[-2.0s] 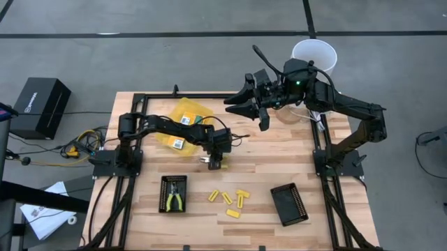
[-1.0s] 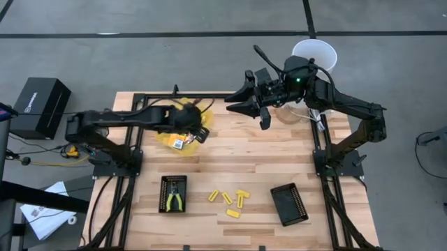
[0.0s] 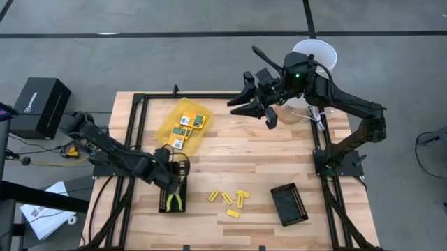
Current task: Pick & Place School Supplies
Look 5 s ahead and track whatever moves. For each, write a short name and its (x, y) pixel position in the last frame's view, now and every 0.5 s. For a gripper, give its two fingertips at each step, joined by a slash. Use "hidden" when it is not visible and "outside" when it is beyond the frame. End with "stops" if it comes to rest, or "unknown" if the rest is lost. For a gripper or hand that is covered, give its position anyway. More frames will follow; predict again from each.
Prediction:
green-handled pliers: (175, 183) (174, 188) (173, 193) stops
robot's left gripper: (178, 168)/(180, 168) (182, 177)/(184, 177) (173, 184)/(174, 184) (170, 183)/(171, 183) (168, 185)/(172, 185) (170, 184)/(177, 185) (189, 157)/(193, 160) (183, 128)/(185, 133) (187, 129)/(188, 135) (188, 131)/(188, 138) (175, 131)/(172, 138)
robot's right gripper: (231, 112)/(227, 105) (238, 107)/(234, 101) (240, 104)/(235, 99) (240, 104)/(235, 99) (240, 104)/(235, 99) (240, 103)/(235, 98) (242, 99)/(236, 93) (225, 119)/(226, 113) (235, 110)/(240, 106) (232, 128)/(237, 126) (211, 137)/(215, 135)

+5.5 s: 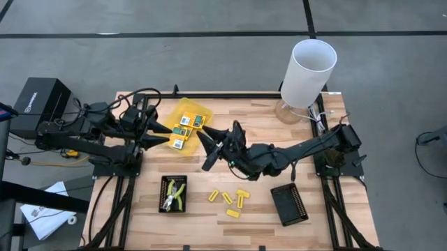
robot's left gripper: (172, 132)/(169, 139) (173, 134)/(171, 140) (174, 135)/(172, 142) (174, 139)/(171, 146) (172, 142)/(169, 148) stops
robot's right gripper: (198, 131)/(203, 126) (217, 161)/(222, 160) (236, 186)/(242, 185) (226, 206)/(233, 206) (233, 207)/(240, 207) (236, 202)/(244, 203) stops

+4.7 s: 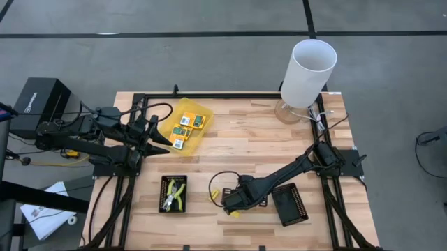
robot's right gripper: (237, 199)/(245, 200) (236, 201)/(244, 203) (239, 201)/(245, 202) (241, 201)/(243, 201) (241, 198)/(243, 198) (253, 194)/(256, 194) (275, 204)/(278, 203) (289, 212)/(292, 212) (286, 212)/(288, 212) (284, 210)/(292, 209) (274, 195)/(284, 193)

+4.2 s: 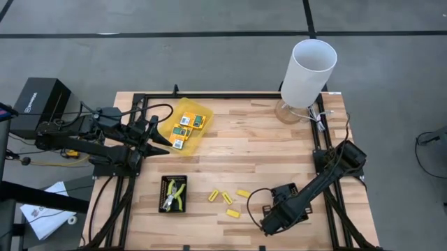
robot's right gripper: (285, 211)/(288, 211) (281, 210)/(293, 208) (260, 184)/(263, 183) (231, 178)/(231, 178) (235, 189)/(235, 189) (242, 195)/(242, 195) (243, 192)/(243, 192) (241, 190)/(241, 190) (240, 192)/(240, 192) (242, 190)/(242, 190) (244, 183)/(244, 183)

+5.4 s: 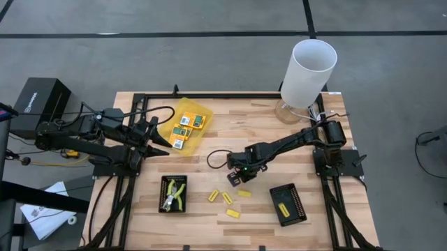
robot's right gripper: (243, 180)/(243, 180) (241, 191)/(241, 191) (239, 190)/(239, 190) (241, 195)/(241, 195) (245, 196)/(245, 196) (246, 195)/(246, 195) (244, 193)/(244, 193) (244, 198)/(244, 198) (246, 196)/(246, 196) (247, 188)/(247, 188) (244, 186)/(244, 186)

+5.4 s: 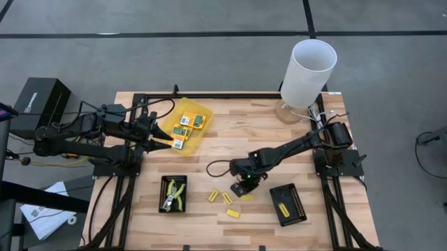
robot's left gripper: (173, 140)/(171, 146) (173, 140)/(171, 146) (173, 140)/(171, 146) (173, 140)/(171, 146) (173, 140)/(171, 146) (177, 141)/(175, 147) (181, 142)/(179, 148) (181, 142)/(179, 149) (182, 136)/(181, 142) (181, 126)/(182, 131) (191, 143)/(190, 147)
robot's right gripper: (244, 195)/(244, 195) (244, 198)/(244, 198) (243, 196)/(243, 196) (244, 189)/(244, 189) (241, 188)/(241, 188) (243, 199)/(243, 199) (237, 206)/(237, 206) (238, 198)/(238, 198) (238, 195)/(238, 195) (245, 204)/(245, 204) (239, 186)/(239, 186)

